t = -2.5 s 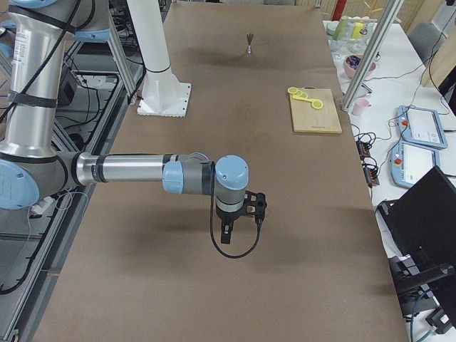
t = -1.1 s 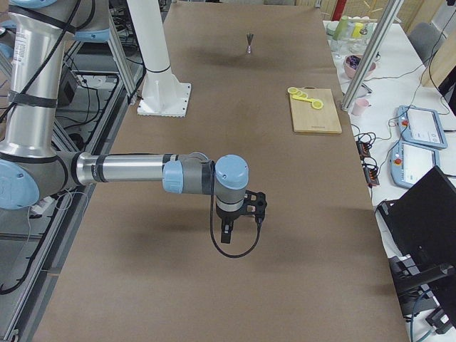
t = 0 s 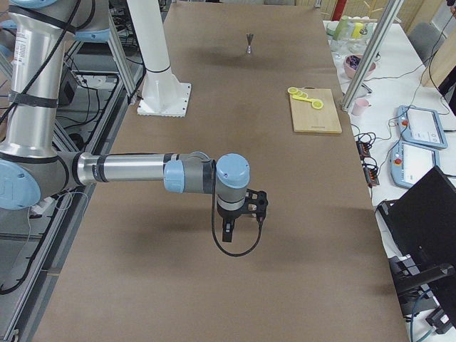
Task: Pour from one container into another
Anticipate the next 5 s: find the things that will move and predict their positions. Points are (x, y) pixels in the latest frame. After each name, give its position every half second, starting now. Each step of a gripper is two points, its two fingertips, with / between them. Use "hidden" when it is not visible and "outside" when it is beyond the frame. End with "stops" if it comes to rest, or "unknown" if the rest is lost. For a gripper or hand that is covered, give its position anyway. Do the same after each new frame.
robot's left gripper: outside outside outside outside outside/(271, 6) (268, 9)/(268, 17) (262, 15)/(262, 23) (258, 20)/(258, 28) (254, 25)/(255, 32) (253, 32)/(254, 38) (252, 36)/(253, 43)
robot's right gripper: (230, 213)/(228, 238) (232, 211)/(230, 235) (240, 204)/(240, 228) (253, 190)/(259, 212) (257, 205)/(268, 225) (255, 208)/(267, 227) (256, 209)/(270, 227) (256, 198)/(271, 214) (254, 196)/(268, 214) (259, 195)/(272, 212) (260, 184)/(274, 200)

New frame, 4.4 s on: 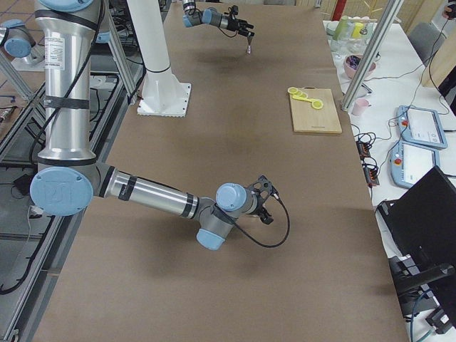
robot's left gripper: (253, 30)/(254, 37) (252, 35)/(253, 42) (252, 38)/(253, 45) (252, 39)/(253, 46) (251, 41)/(252, 48) (251, 43)/(252, 49) stops
robot's right gripper: (257, 198)/(271, 215) (261, 185)/(274, 201) (259, 189)/(273, 205) (256, 195)/(270, 211) (253, 197)/(267, 212) (251, 201)/(264, 217) (251, 203)/(264, 218) (251, 202)/(265, 217) (252, 205)/(263, 217) stops

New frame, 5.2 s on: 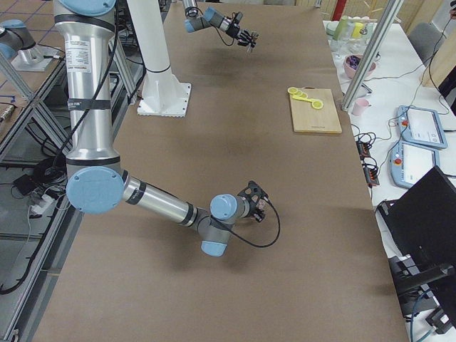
steel jigger: (252, 42) (256, 46) (262, 54) (269, 63) (275, 70) hidden hidden hidden (260, 101) stops
small clear glass cup: (260, 204) (264, 192) hidden hidden hidden hidden hidden (264, 107) (260, 104) (258, 101) (259, 99)
robot's left gripper: (255, 46)/(254, 48) (260, 50)/(258, 52) (264, 58)/(262, 60) (272, 69)/(269, 71) (278, 79)/(275, 80) (279, 89)/(275, 90) (271, 99)/(268, 100) (267, 106)/(263, 106) stops
robot's right gripper: (255, 204)/(262, 212) (259, 192)/(267, 199) (264, 174)/(273, 181) (273, 159)/(282, 165) (274, 137)/(283, 142) (271, 121)/(280, 125) (264, 113)/(274, 115) (262, 108)/(271, 111) (255, 106)/(264, 109) stops

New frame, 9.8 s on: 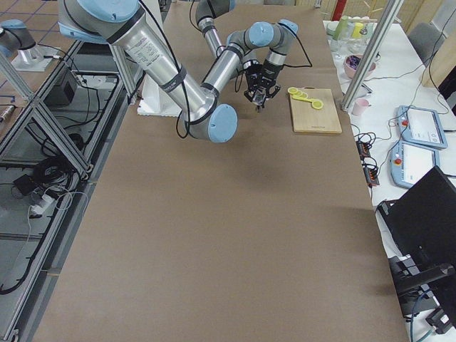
steel jigger: (259, 103) (259, 102) (259, 102) hidden (256, 92) (256, 80) (255, 66) (254, 54) (257, 45) (259, 37) (260, 32)
small clear glass cup: (259, 97) (263, 100) (266, 109) (268, 128) (267, 165) (269, 177) (271, 185) (272, 192) (270, 188) (267, 184) (266, 182)
robot's left gripper: (263, 109)/(259, 110) (263, 109)/(259, 110) (263, 109)/(259, 110) (262, 108)/(259, 108) (260, 100)/(256, 101) (259, 90)/(256, 91) (258, 74)/(254, 75) (257, 54)/(255, 55) (261, 40)/(260, 41) (265, 34)/(264, 36) (263, 34)/(263, 36)
robot's right gripper: (253, 101)/(262, 105) (254, 104)/(263, 107) (261, 113)/(271, 116) (262, 137)/(273, 140) (262, 166)/(273, 169) (258, 186)/(268, 191) (263, 199)/(271, 206) (269, 197)/(277, 204) (266, 188)/(274, 195) (262, 185)/(270, 192) (261, 185)/(268, 192)

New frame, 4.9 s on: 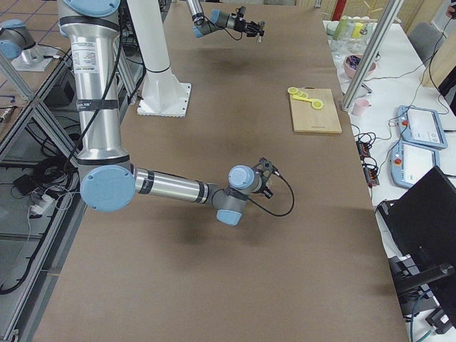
steel jigger: (260, 32) (258, 32) (256, 32) (254, 34) (253, 36) (253, 38) (253, 41) stops
robot's left gripper: (264, 35)/(263, 36) (261, 32)/(260, 34) (259, 35)/(259, 37) (257, 37)/(257, 39) (256, 39)/(256, 40) (256, 41)/(256, 43) (256, 43)/(256, 44) stops
robot's right gripper: (261, 185)/(269, 192) (260, 186)/(268, 193) (260, 186)/(267, 192) (258, 185)/(268, 194) (255, 183)/(270, 196) (251, 182)/(265, 194) (240, 186)/(254, 200) (233, 190)/(244, 207) (228, 186)/(233, 207) (229, 196)/(227, 218) (225, 210)/(220, 234)

